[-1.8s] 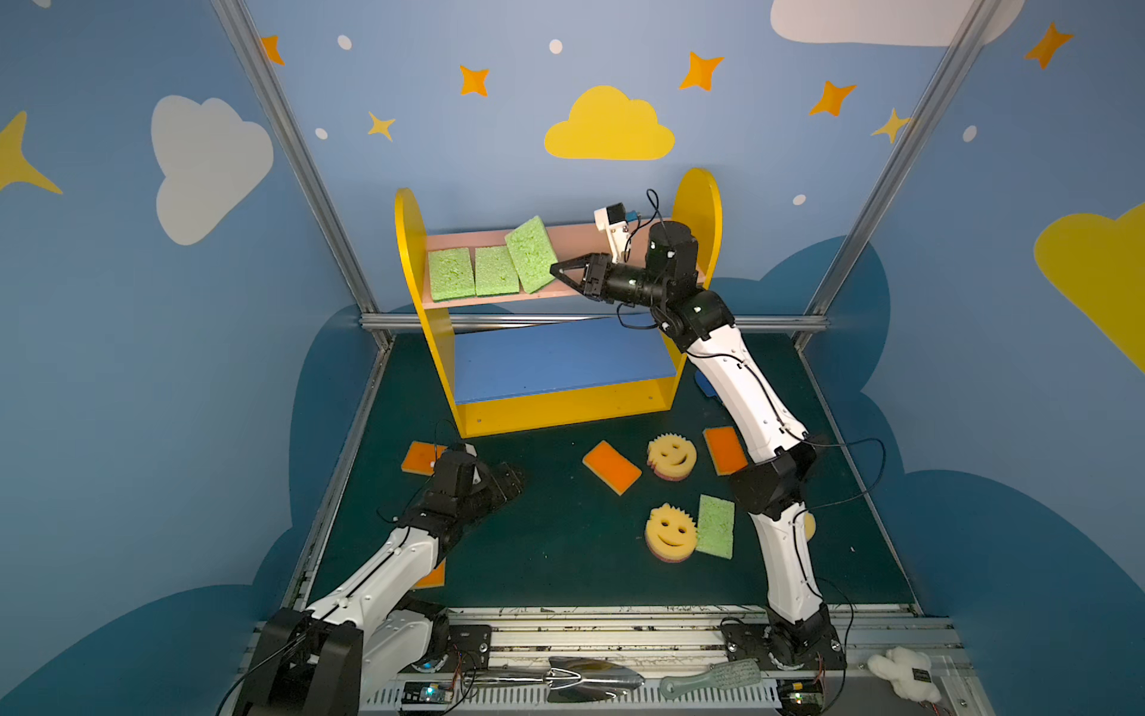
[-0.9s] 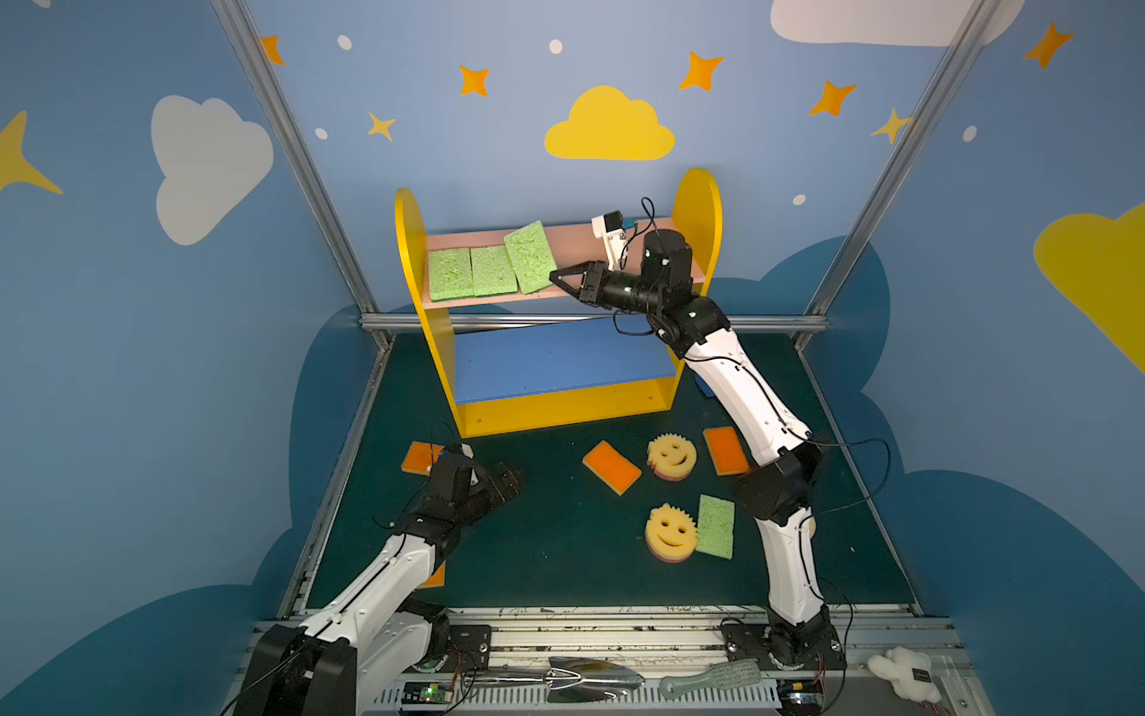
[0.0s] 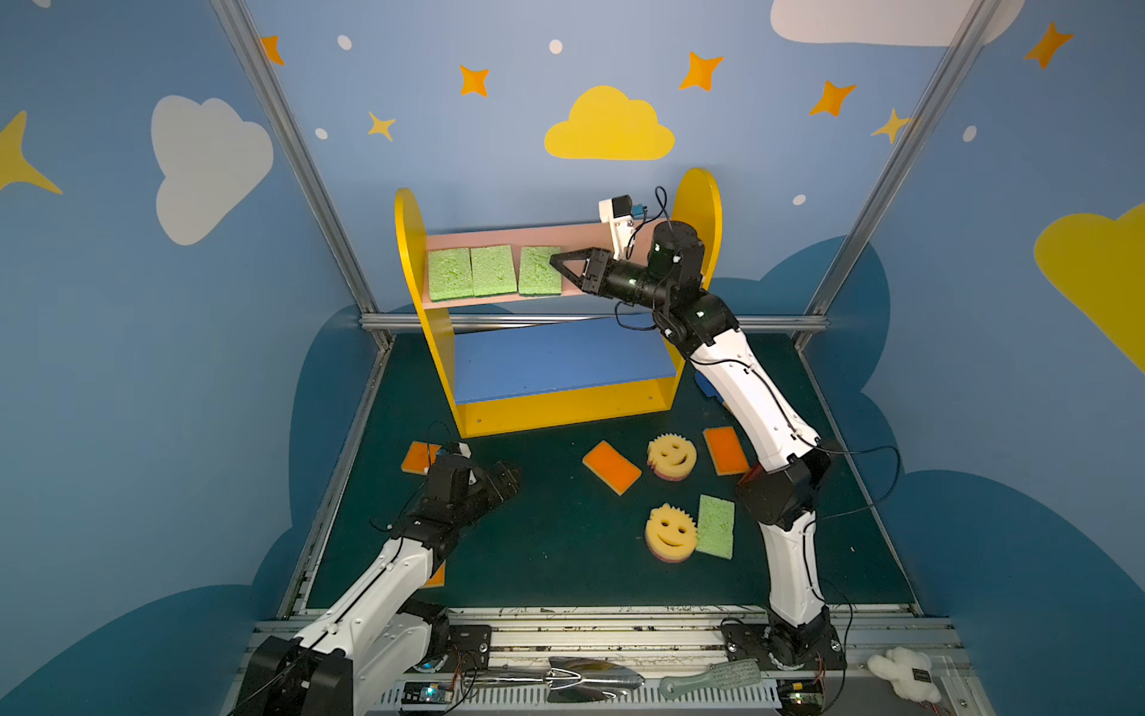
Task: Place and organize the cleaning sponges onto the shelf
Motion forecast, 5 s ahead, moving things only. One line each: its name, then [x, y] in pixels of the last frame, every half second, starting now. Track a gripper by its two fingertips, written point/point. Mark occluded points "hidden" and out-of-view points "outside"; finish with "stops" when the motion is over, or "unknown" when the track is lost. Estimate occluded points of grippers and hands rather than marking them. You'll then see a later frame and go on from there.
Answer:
robot's left gripper: [488, 492]/[519, 470] [487, 493]/[518, 470] [486, 491]/[518, 469] [486, 492]/[518, 470] [486, 495]/[518, 473] [486, 495]/[517, 473] [485, 495]/[516, 472] [485, 495]/[516, 472] [478, 498]/[510, 475] [488, 505]/[523, 484] [546, 486]/[583, 476]
robot's right gripper: [552, 258]/[555, 259] [550, 265]/[560, 268] [568, 269]/[568, 270] [566, 276]/[566, 276] [566, 279]/[567, 280] [563, 279]/[564, 279] [560, 278]/[560, 278] [547, 284]/[548, 284] [551, 280]/[560, 281] [603, 296]/[614, 298] [689, 408]/[703, 418]

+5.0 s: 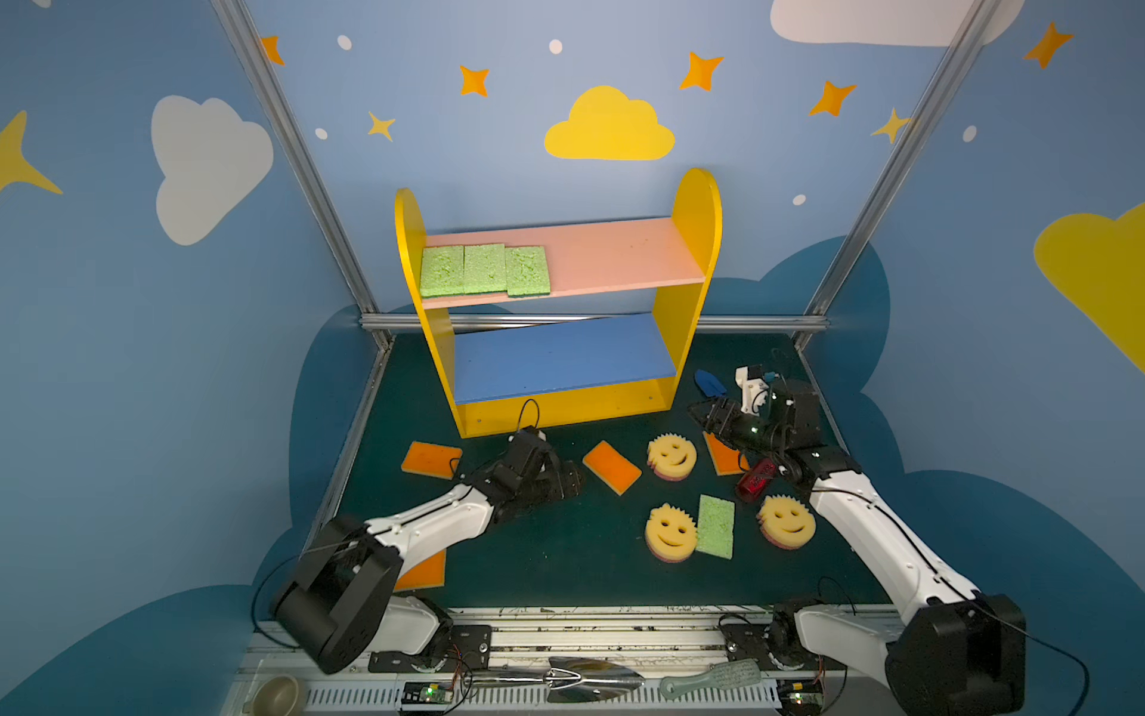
green sponge: [716, 526] [716, 526] [716, 526] [706, 522] [698, 518] [698, 512] [699, 506] [699, 501] [698, 498] [694, 464] [660, 435]
robot's left gripper: [545, 486]/[583, 476] [583, 475]/[620, 470] [580, 481]/[617, 476] [575, 476]/[610, 470] [567, 475]/[603, 469] [580, 463]/[594, 463] [578, 464]/[606, 465] [574, 470]/[605, 470] [565, 470]/[597, 469] [575, 465]/[595, 467] [595, 458]/[619, 467]
robot's right gripper: [689, 408]/[703, 418] [723, 482]/[735, 497] [726, 505]/[736, 517] [717, 505]/[720, 509] [715, 499]/[715, 499] [715, 443]/[715, 443] [706, 464]/[720, 475] [704, 519]/[719, 533] [710, 517]/[711, 517] [707, 487]/[707, 487] [673, 456]/[674, 457]

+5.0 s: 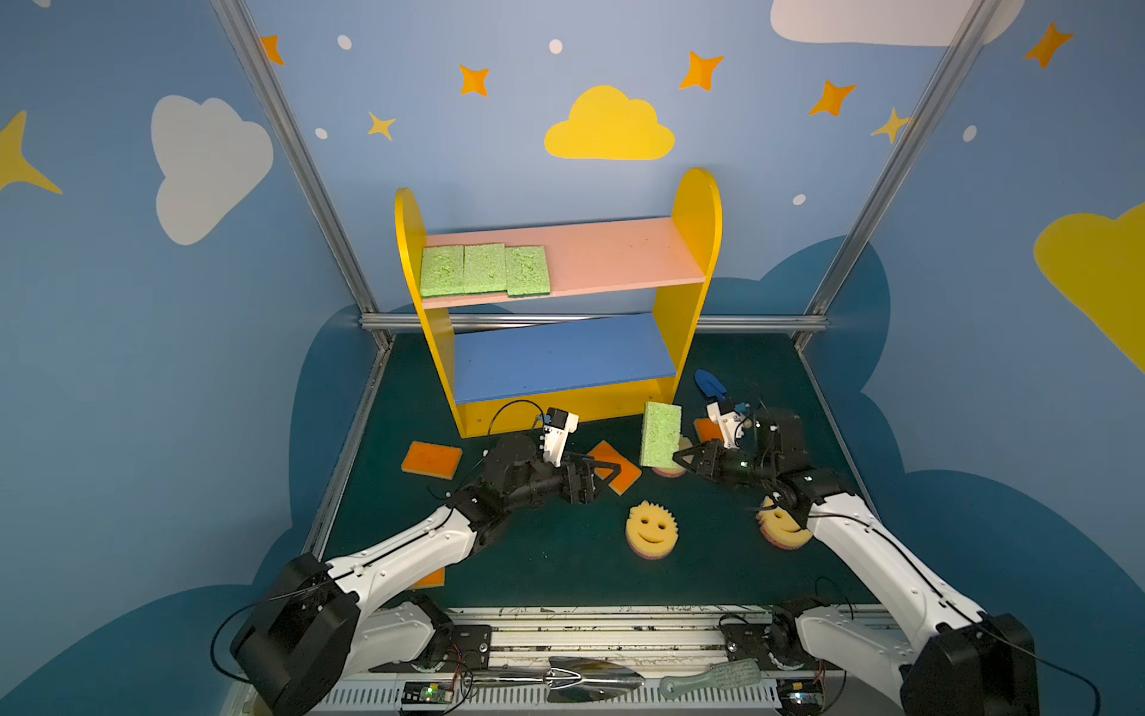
green sponge: [660, 435] [635, 426] [628, 426] [624, 420] [621, 413] [624, 410] [626, 406] [632, 392] [638, 378] [644, 363] [620, 290]
robot's left gripper: [595, 458]/[619, 467] [606, 455]/[625, 462] [615, 446]/[619, 447] [612, 444]/[612, 444] [610, 436]/[610, 435] [612, 433]/[612, 433] [614, 427]/[614, 427] [615, 426]/[615, 426] [604, 431]/[617, 427] [561, 453]/[591, 449] [548, 466]/[582, 460]
robot's right gripper: [673, 456]/[674, 457] [649, 446]/[649, 446] [643, 446]/[643, 447] [636, 442]/[650, 450] [645, 437]/[651, 442] [645, 431]/[647, 433] [643, 429]/[647, 433] [644, 428]/[645, 429] [650, 429]/[650, 430] [664, 390]/[664, 390] [642, 318]/[643, 318]

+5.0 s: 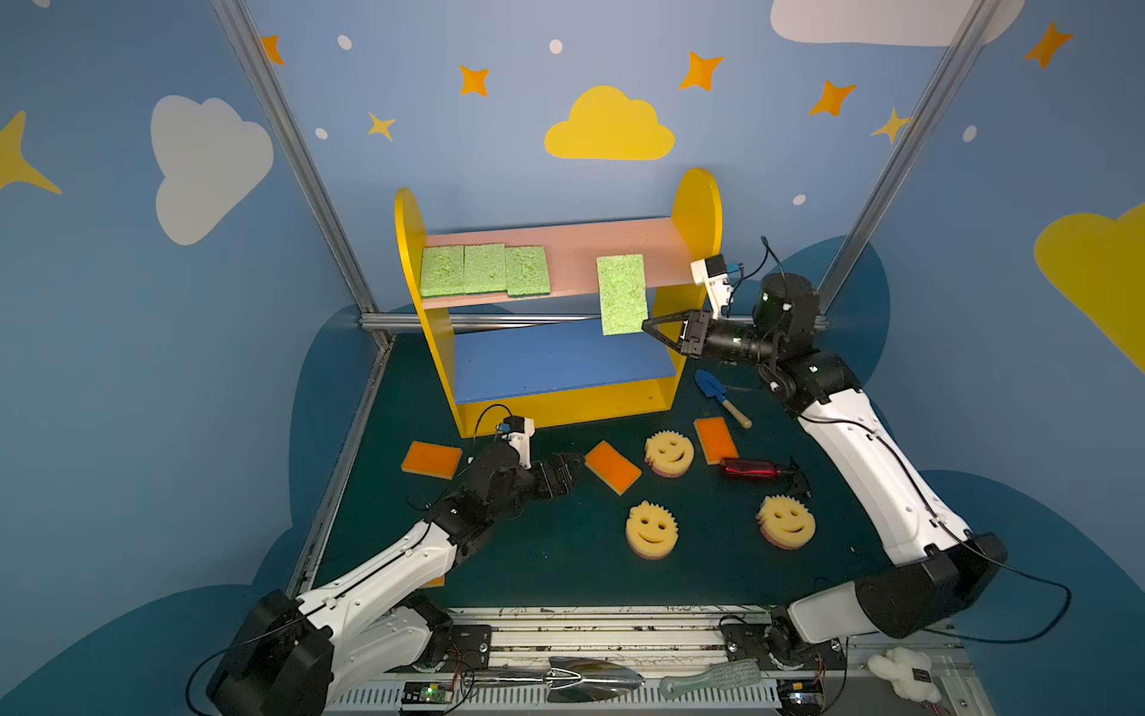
green sponge: [623, 294] [590, 243] [572, 252] [567, 252] [567, 265] stops
robot's left gripper: [548, 464]/[582, 459] [539, 468]/[574, 464] [537, 472]/[573, 467] [537, 472]/[573, 467] [536, 472]/[572, 466] [534, 473]/[571, 467] [526, 479]/[564, 473] [461, 499]/[500, 475] [422, 551]/[457, 513] [426, 553]/[461, 517] [429, 552]/[469, 523]
robot's right gripper: [644, 323]/[644, 323] [610, 273]/[611, 273] [592, 280]/[593, 280] [587, 276]/[589, 278] [585, 274]/[590, 277] [586, 271]/[594, 275] [622, 285]/[631, 287] [631, 366]/[641, 369] [628, 392]/[637, 395] [625, 400]/[634, 404] [624, 402]/[632, 405]

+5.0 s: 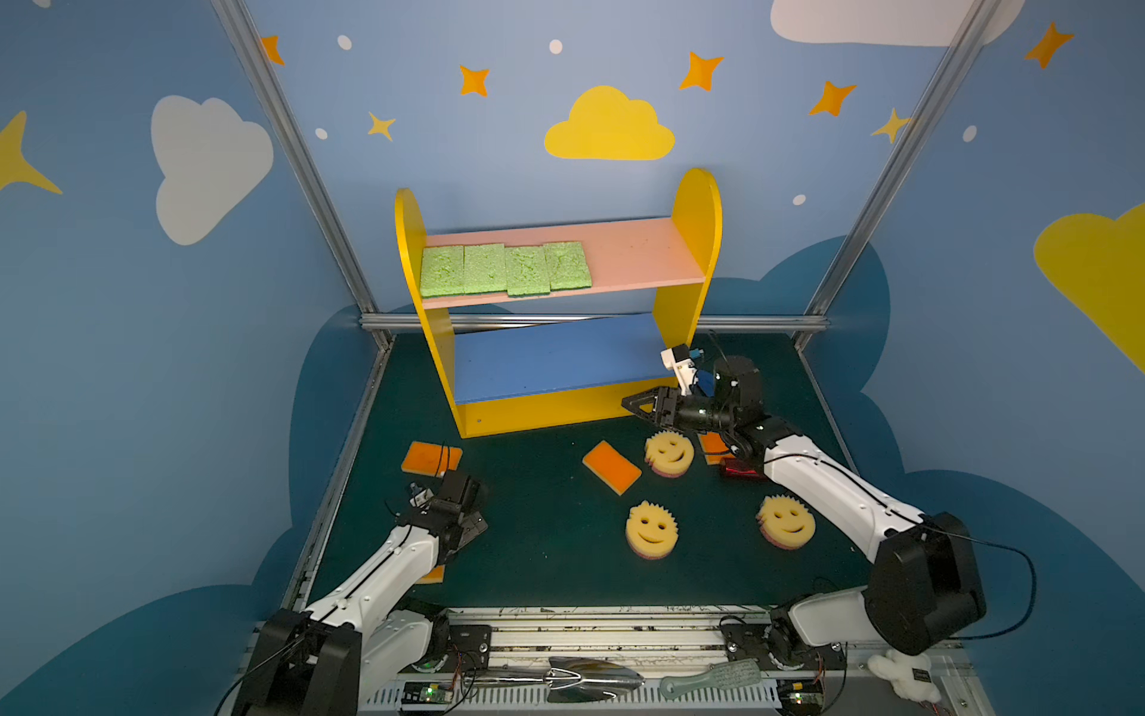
orange sponge: [420, 564] [485, 514] [531, 499] [531, 498] [531, 498] [533, 497] [537, 491] [541, 479] [541, 470] stops
robot's left gripper: [429, 552]/[470, 524] [498, 499]/[535, 480] [561, 471]/[595, 460] [531, 494]/[552, 488] [511, 522]/[532, 510] [507, 507]/[524, 495] [520, 496]/[520, 495] [528, 479]/[528, 479] [526, 468]/[526, 468] stops
robot's right gripper: [624, 402]/[632, 405] [629, 400]/[638, 405] [643, 400]/[652, 406] [640, 411]/[648, 417] [638, 413]/[647, 419] [638, 414]/[646, 420] [636, 416]/[646, 423] [602, 448]/[611, 454] [569, 476]/[575, 480] [563, 471]/[570, 476] [564, 471]/[567, 473]

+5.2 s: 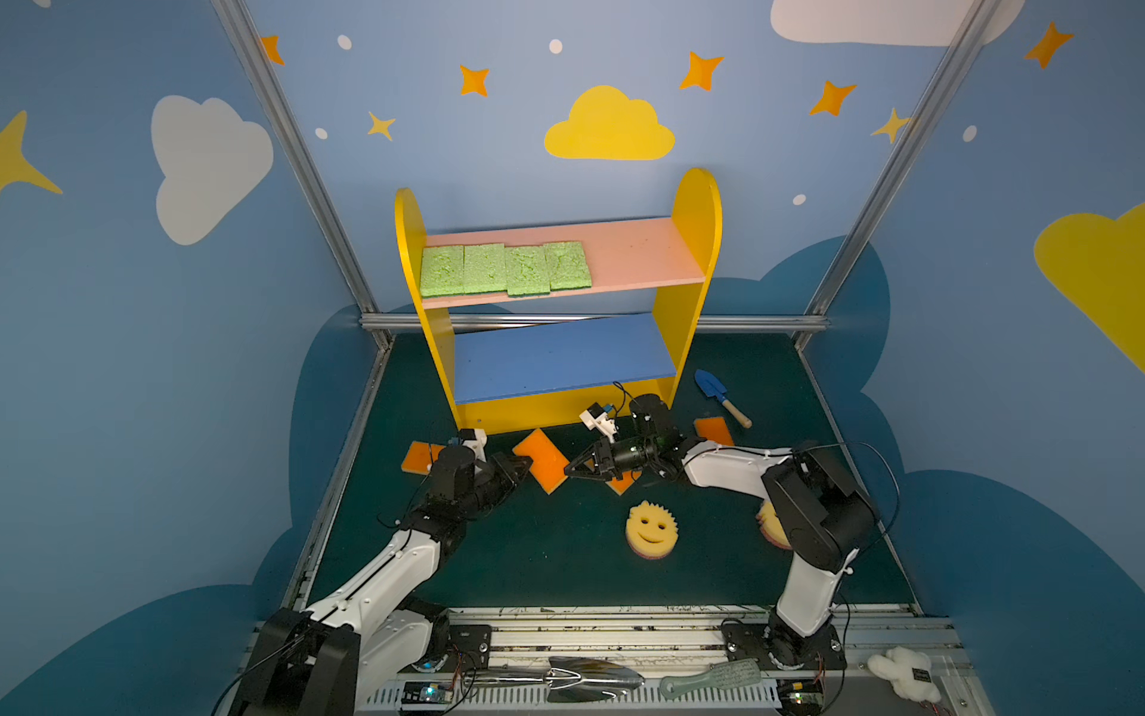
orange sponge: [542, 462] [542, 444] [526, 401] [506, 369] [482, 366] [470, 368] [469, 369] [471, 371] [476, 374] [481, 376] [485, 378]
robot's left gripper: [528, 464]/[531, 459] [498, 486]/[522, 462] [483, 506]/[509, 481] [470, 514]/[497, 490] [465, 515]/[493, 491] [465, 515]/[493, 491] [465, 516]/[493, 491] [466, 516]/[493, 491] [471, 518]/[498, 494] stops
robot's right gripper: [565, 471]/[566, 472] [564, 453]/[564, 453] [546, 401]/[547, 402] [520, 384]/[520, 384] [492, 379]/[492, 380] [480, 383]/[480, 383] [474, 380]/[475, 380] [465, 381]/[476, 391] [466, 386]/[485, 395] [475, 397]/[500, 401] [487, 400]/[506, 403]

